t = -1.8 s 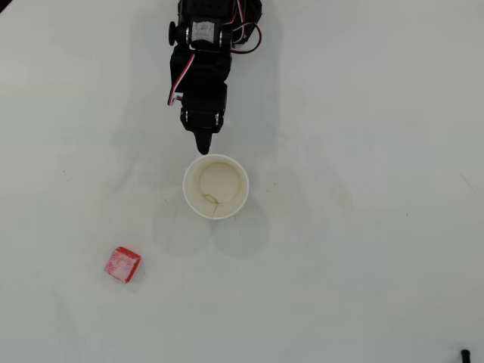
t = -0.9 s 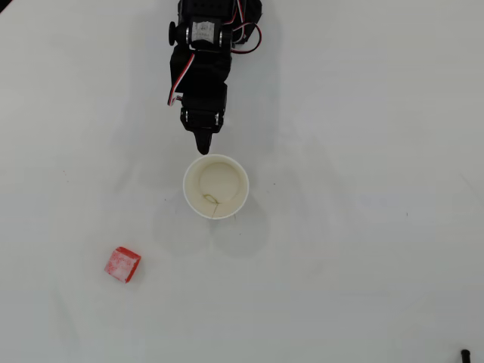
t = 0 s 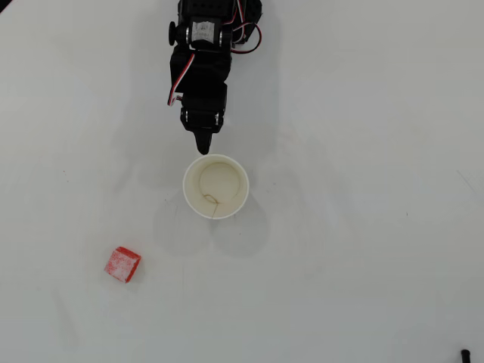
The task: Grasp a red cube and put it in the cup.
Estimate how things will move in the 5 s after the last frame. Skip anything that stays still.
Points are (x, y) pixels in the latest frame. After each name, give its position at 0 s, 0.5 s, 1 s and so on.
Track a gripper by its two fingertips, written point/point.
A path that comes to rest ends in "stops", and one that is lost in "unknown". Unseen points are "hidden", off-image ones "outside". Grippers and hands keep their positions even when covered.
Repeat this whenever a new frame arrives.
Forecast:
gripper: (206, 146)/(206, 146) (208, 146)/(208, 146) (190, 135)/(190, 135) (156, 141)/(156, 141) (126, 180)/(126, 180) (109, 206)/(109, 206) (125, 231)/(125, 231) (143, 240)/(143, 240) (140, 243)/(140, 243) (117, 247)/(128, 250) (116, 246)/(171, 261)

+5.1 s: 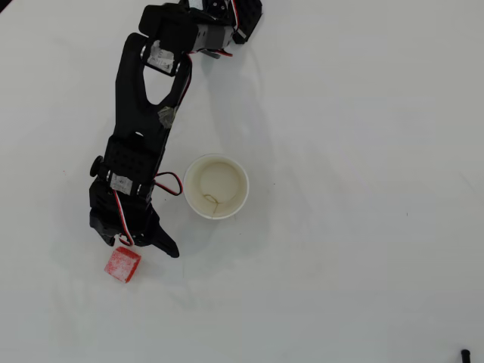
red cube: (123, 265) (123, 265) (123, 265) (123, 265) (123, 265) (123, 265) (121, 266) (118, 268) (102, 269) (97, 270) (101, 273)
gripper: (116, 246)/(171, 261) (113, 246)/(168, 261) (111, 246)/(165, 262) (115, 242)/(168, 258) (93, 253)/(147, 272) (88, 257)/(141, 276) (87, 260)/(140, 279) (87, 261)/(138, 280) (87, 263)/(106, 270) (88, 261)/(120, 273) (83, 259)/(123, 274)

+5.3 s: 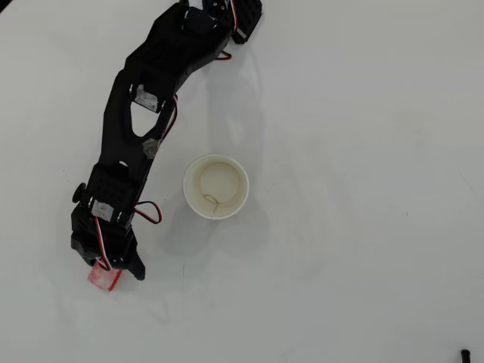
gripper: (96, 268)/(137, 281) (97, 272)/(139, 284) (95, 284)/(138, 296) (96, 283)/(138, 295) (81, 263)/(122, 278) (94, 275)/(136, 287) (98, 276)/(140, 287) (99, 277)/(140, 288) (100, 275)/(140, 286) (98, 280)/(115, 285) (93, 278)/(110, 283)

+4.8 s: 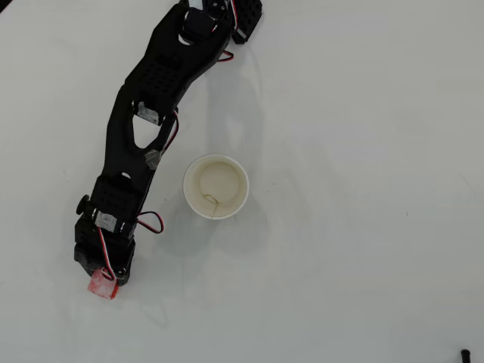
red cube: (104, 284) (98, 277) (107, 265) (116, 248) (135, 231) (157, 211) (174, 190) (193, 175) (201, 178) (200, 191) (203, 194)
gripper: (98, 280)/(115, 285) (93, 272)/(110, 278) (102, 262)/(118, 268) (111, 247)/(128, 254) (131, 231)/(149, 237) (149, 211)/(166, 216) (164, 193)/(183, 198) (187, 176)/(206, 178) (191, 183)/(210, 185) (193, 193)/(211, 195) (195, 196)/(213, 198)

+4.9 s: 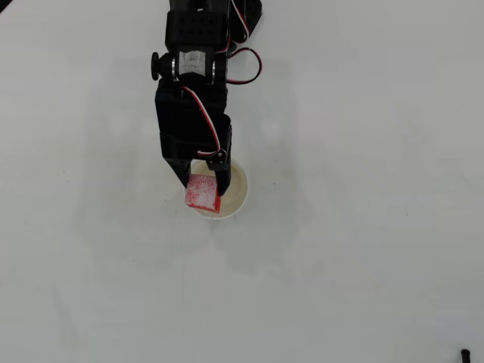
red cube: (203, 194) (206, 194) (204, 190) (211, 185) (219, 184) stops
gripper: (195, 195)/(213, 197) (197, 197)/(215, 199) (195, 191)/(213, 193) (195, 190)/(241, 196) (183, 190)/(238, 202) (155, 187)/(164, 193) (137, 165)/(137, 166) (163, 150)/(163, 150) (189, 147)/(189, 147) (188, 160)/(188, 160) (189, 159)/(189, 159)

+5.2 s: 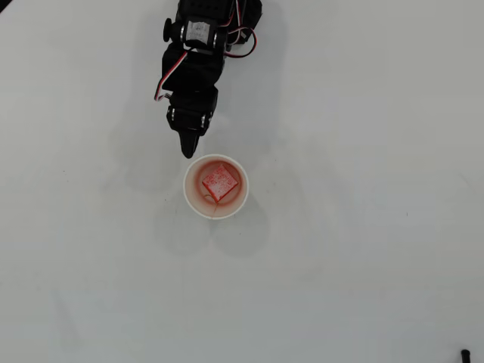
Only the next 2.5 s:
gripper: (192, 150)/(192, 150) (195, 147)/(195, 147) (197, 147)/(197, 147) (203, 147)/(203, 147) stops

